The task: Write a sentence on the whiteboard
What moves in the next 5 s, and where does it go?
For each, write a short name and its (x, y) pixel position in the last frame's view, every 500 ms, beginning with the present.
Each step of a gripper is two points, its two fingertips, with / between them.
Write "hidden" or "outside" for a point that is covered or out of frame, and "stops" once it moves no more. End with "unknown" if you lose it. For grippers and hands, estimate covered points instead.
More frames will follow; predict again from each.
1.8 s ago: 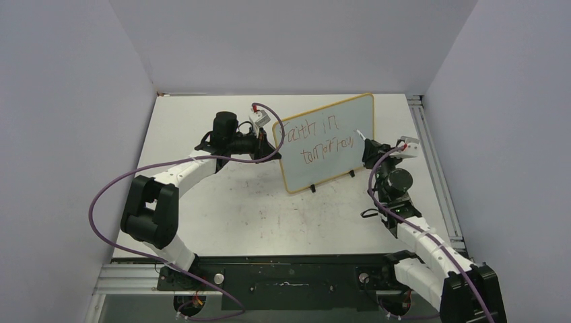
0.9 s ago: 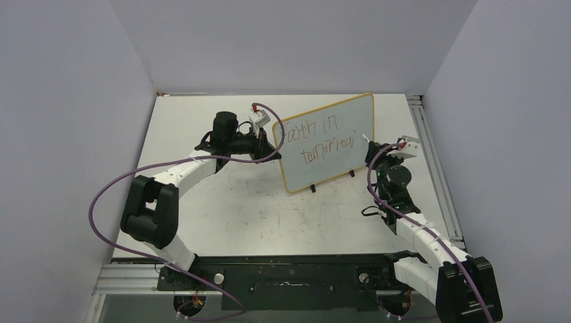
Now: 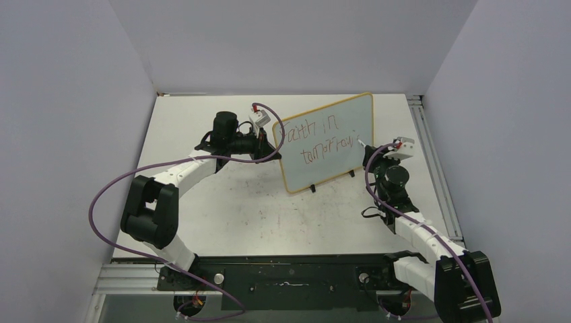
white marker pen: (368, 149) (368, 150) (369, 151) (370, 151) (356, 163) (346, 169) (345, 171) (346, 173) (348, 169) (348, 172) (349, 176)
robot's right gripper: (368, 146)/(372, 147) (369, 147)/(373, 148) (369, 149)/(373, 150) (370, 150)/(374, 151) (351, 164)/(354, 164) (346, 166)/(350, 166) (341, 168)/(345, 168) (346, 169)/(349, 169) (346, 166)/(350, 166) (347, 169)/(351, 169) (347, 174)/(350, 174)

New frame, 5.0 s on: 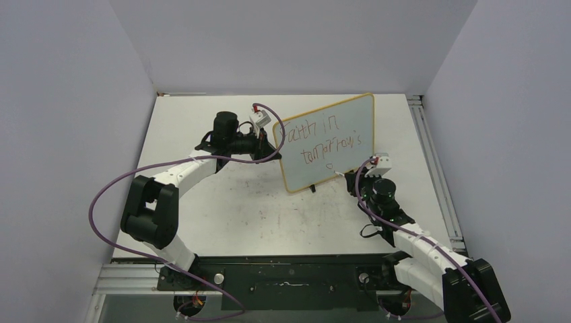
robot's right gripper: (347, 174)/(350, 173) (346, 168)/(350, 167) (345, 169)/(349, 168) (344, 177)/(348, 176) (342, 176)/(346, 176) (348, 170)/(352, 170) (349, 167)/(353, 167) (348, 165)/(352, 165) (347, 171)/(351, 171) (349, 169)/(353, 169) (353, 163)/(357, 163)

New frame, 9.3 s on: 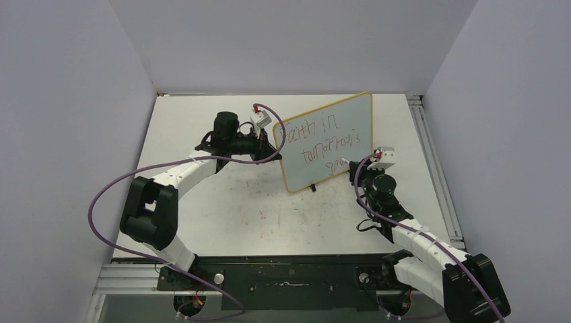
robot's right gripper: (352, 162)/(356, 162) (356, 160)/(360, 160) (357, 164)/(361, 164) (355, 163)/(359, 163) (354, 167)/(358, 167) (355, 163)/(360, 163) (356, 154)/(360, 155) (356, 159)/(360, 159) (357, 163)/(361, 163) (363, 162)/(367, 163) (362, 161)/(366, 162)

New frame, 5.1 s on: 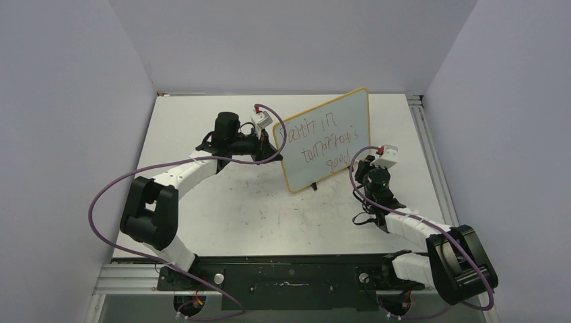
white marker pen: (359, 166) (372, 164) (371, 165) (356, 169) (326, 190) (313, 198) (311, 200) (309, 201) (307, 189) (308, 176) (308, 177)
robot's left gripper: (282, 156)/(283, 157) (282, 156)/(282, 157) (280, 159)/(283, 164) (264, 164)/(273, 175) (263, 178)/(274, 194) (291, 202)/(298, 220) (301, 214)/(302, 216) (305, 213)/(306, 215) (306, 208)/(307, 210) (312, 198)/(313, 199) (313, 198)/(314, 199)
robot's right gripper: (361, 161)/(365, 162) (372, 160)/(376, 162) (371, 164)/(376, 165) (354, 160)/(358, 160) (325, 184)/(327, 182) (308, 195)/(309, 193) (305, 201)/(306, 199) (309, 193)/(316, 184) (316, 182)/(328, 172) (311, 183)/(316, 178) (300, 185)/(302, 183)

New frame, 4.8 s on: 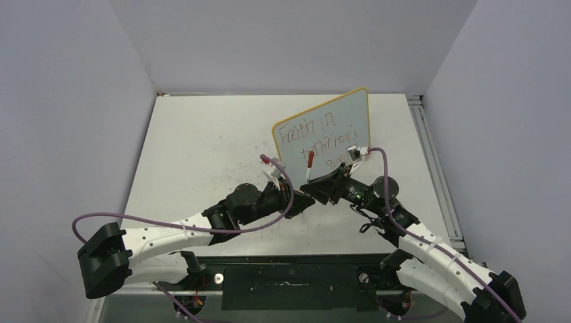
white marker pen: (308, 176) (308, 179) (307, 189) (303, 207) (301, 204) (299, 201) (296, 199) (293, 197) (298, 203) (305, 202) (304, 178)
red marker cap: (310, 159) (308, 158) (302, 169) (293, 190) (288, 187) (283, 184) (278, 185) (272, 182) (262, 171) (257, 166) (263, 177)
robot's left gripper: (313, 198)/(314, 199) (303, 194)/(317, 205) (276, 169)/(293, 178) (287, 179)/(297, 185) (291, 182)/(295, 184) (284, 178)/(286, 179) (276, 179)/(278, 180) (269, 175)/(271, 175) (253, 159)/(255, 159) (253, 160)/(255, 160) (259, 170)/(261, 170)
robot's right gripper: (301, 186)/(305, 182) (301, 184)/(303, 183) (301, 197)/(302, 194) (298, 209)/(299, 206) (297, 211)/(298, 208) (295, 204)/(297, 201) (290, 204)/(291, 201) (287, 198)/(289, 194) (293, 213)/(295, 210) (297, 200)/(300, 198) (298, 173)/(301, 171)

